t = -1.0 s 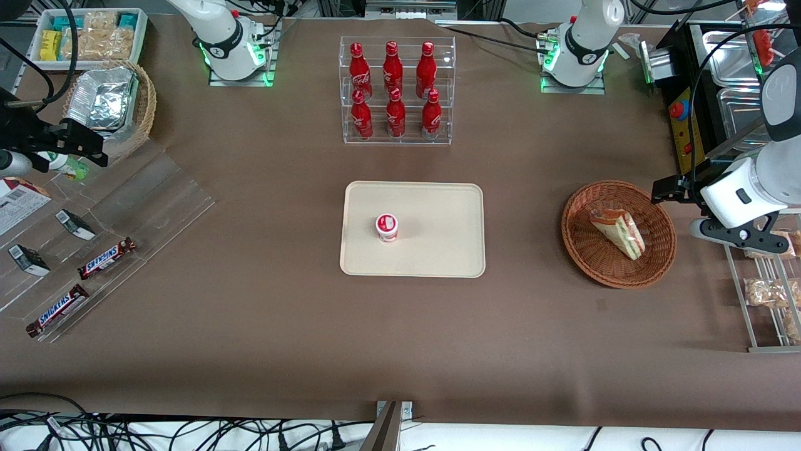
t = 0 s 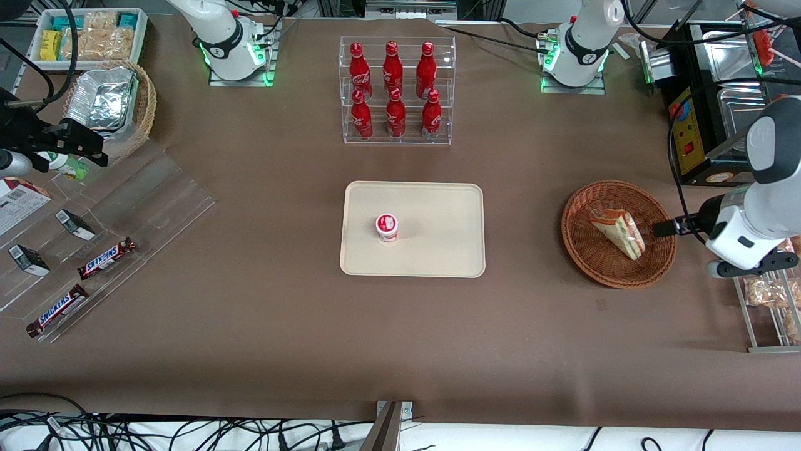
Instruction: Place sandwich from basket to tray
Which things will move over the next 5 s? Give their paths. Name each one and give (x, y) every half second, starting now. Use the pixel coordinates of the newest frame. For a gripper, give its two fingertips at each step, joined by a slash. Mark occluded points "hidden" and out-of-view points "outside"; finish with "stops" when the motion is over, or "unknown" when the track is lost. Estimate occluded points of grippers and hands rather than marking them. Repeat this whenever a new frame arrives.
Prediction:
wrapped triangular sandwich: (618, 232) (618, 232) (618, 232) (618, 232) (618, 232) (618, 232) (618, 232) (618, 232) (623, 232) (634, 230) (573, 219)
gripper: (656, 230)/(700, 223) (641, 251)/(672, 229) (624, 244)/(653, 222) (615, 237)/(641, 216) (608, 233)/(634, 211) (603, 233)/(628, 211) (605, 232)/(631, 211) (611, 228)/(624, 217) (619, 225)/(629, 217) (630, 218)/(645, 212) (564, 196)/(580, 194)

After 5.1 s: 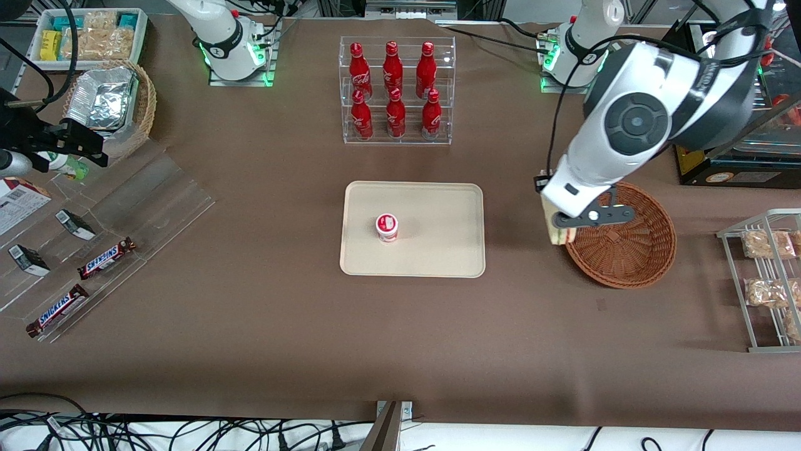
wrapped triangular sandwich: (559, 217) (507, 218) (477, 222) (464, 225) (455, 228) (450, 228) (447, 226) stops
gripper: (552, 193)/(568, 191) (501, 193)/(516, 192) (464, 201)/(478, 199) (444, 206)/(457, 204) (445, 214)/(457, 212) (442, 213)/(454, 211) (439, 210)/(451, 208) (435, 209)/(452, 206) (430, 215)/(459, 210) (449, 224)/(486, 212) (490, 232)/(531, 220)

